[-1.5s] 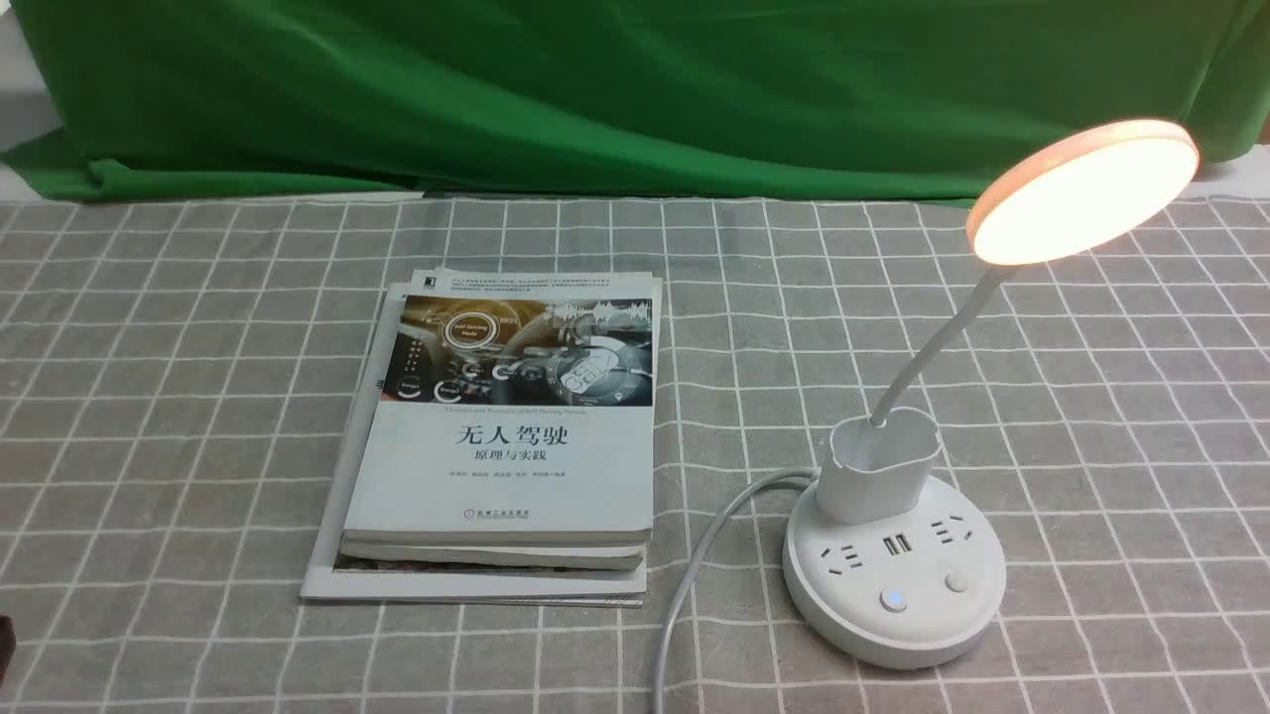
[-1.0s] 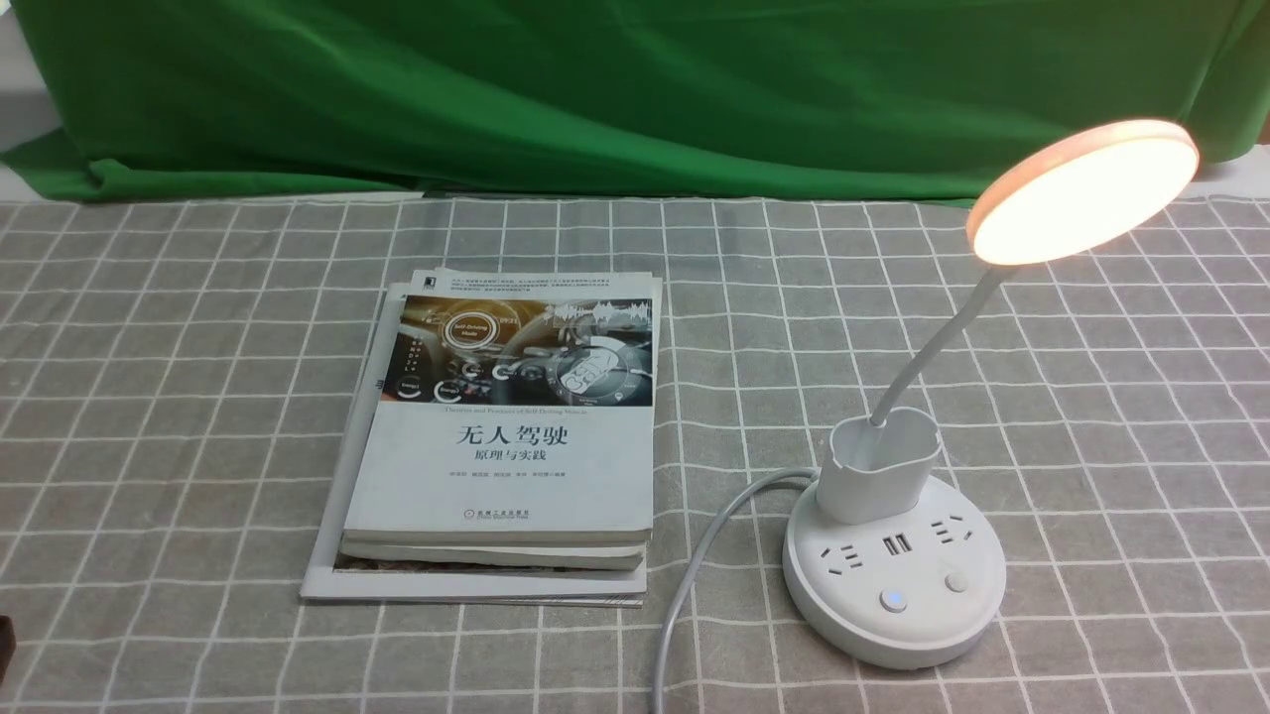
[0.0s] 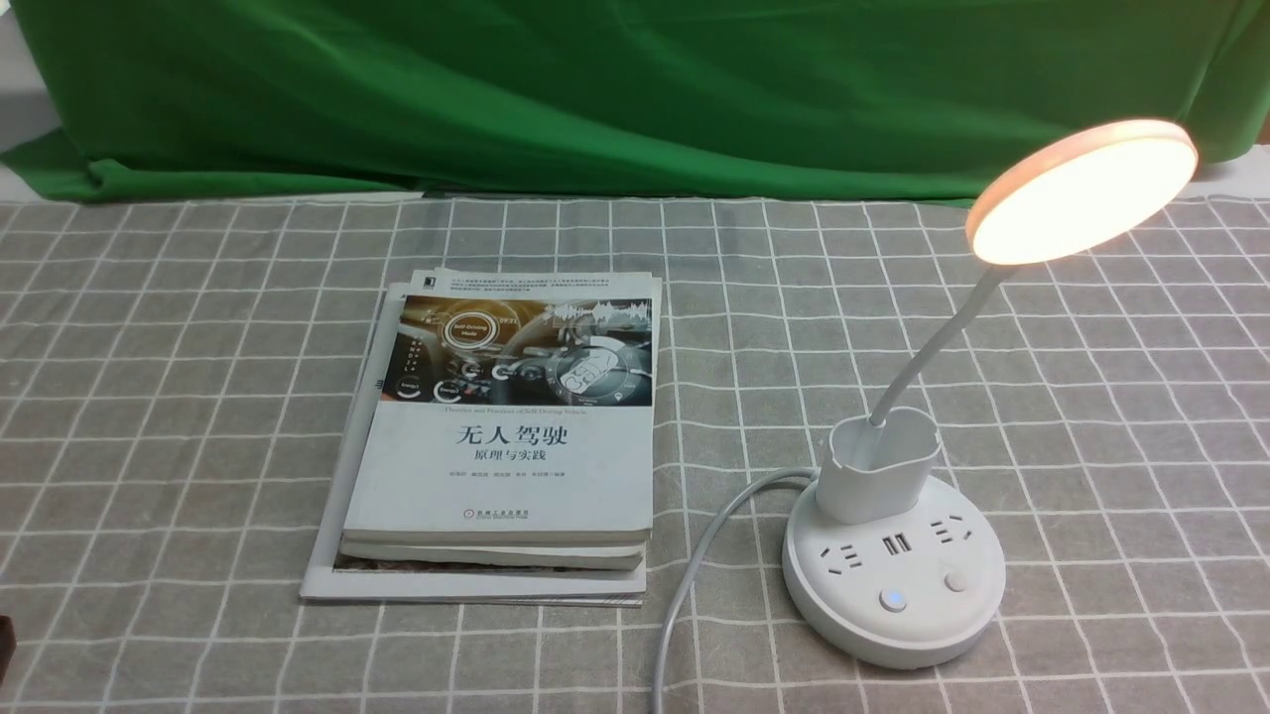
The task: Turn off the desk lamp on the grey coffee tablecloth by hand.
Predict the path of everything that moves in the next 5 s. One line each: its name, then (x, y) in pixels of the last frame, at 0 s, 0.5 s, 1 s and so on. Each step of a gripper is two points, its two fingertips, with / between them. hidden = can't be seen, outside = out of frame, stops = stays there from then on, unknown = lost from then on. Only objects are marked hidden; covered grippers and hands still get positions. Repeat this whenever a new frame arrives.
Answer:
white desk lamp: (972, 409) (972, 409) (972, 409) (972, 408) (972, 408) (972, 407) (973, 407) (977, 412) (982, 416) (985, 420) (993, 429)
robot's right gripper: outside (1255, 476)/(1266, 477) (1031, 566)/(1039, 564) (972, 552)/(979, 550) (963, 550)/(969, 549) (960, 574)/(967, 573) (965, 513)/(973, 512) (951, 563)/(959, 562) (971, 551)/(979, 550) (963, 578)/(971, 577) (1265, 472)/outside

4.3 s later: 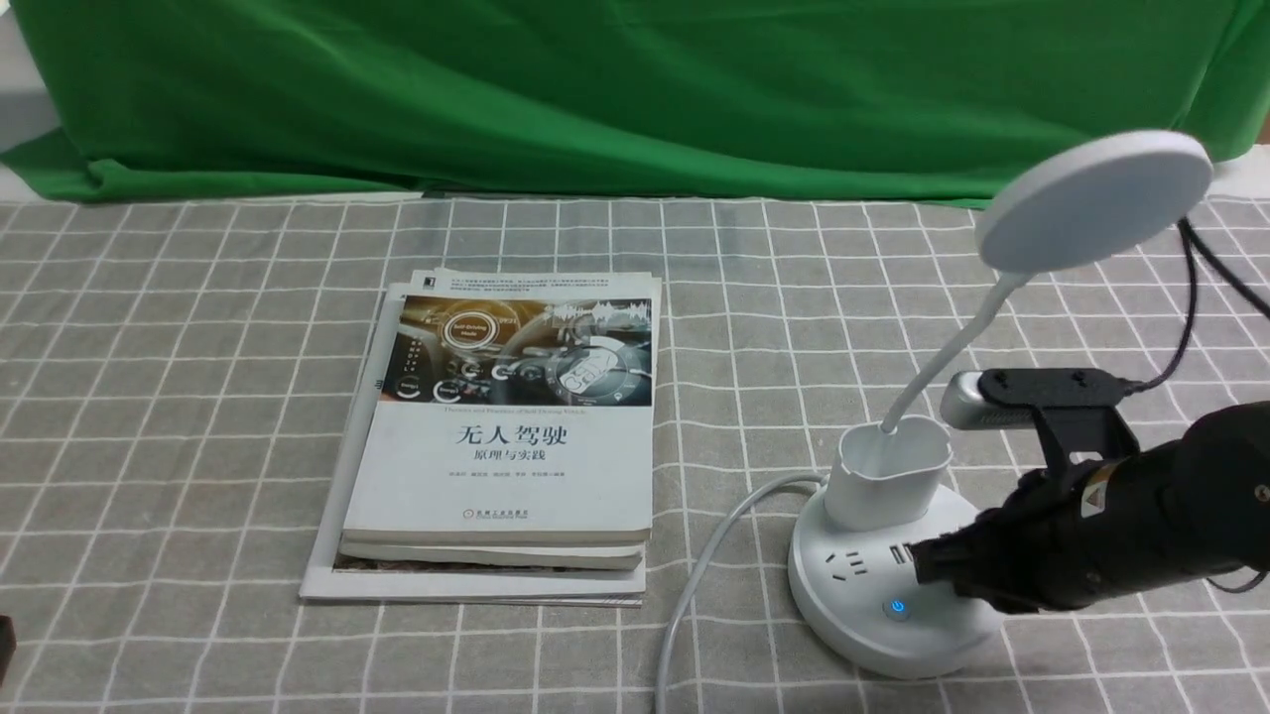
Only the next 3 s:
robot's right gripper: (966, 590)/(974, 590) (1106, 549)/(1115, 547) outside outside outside outside outside

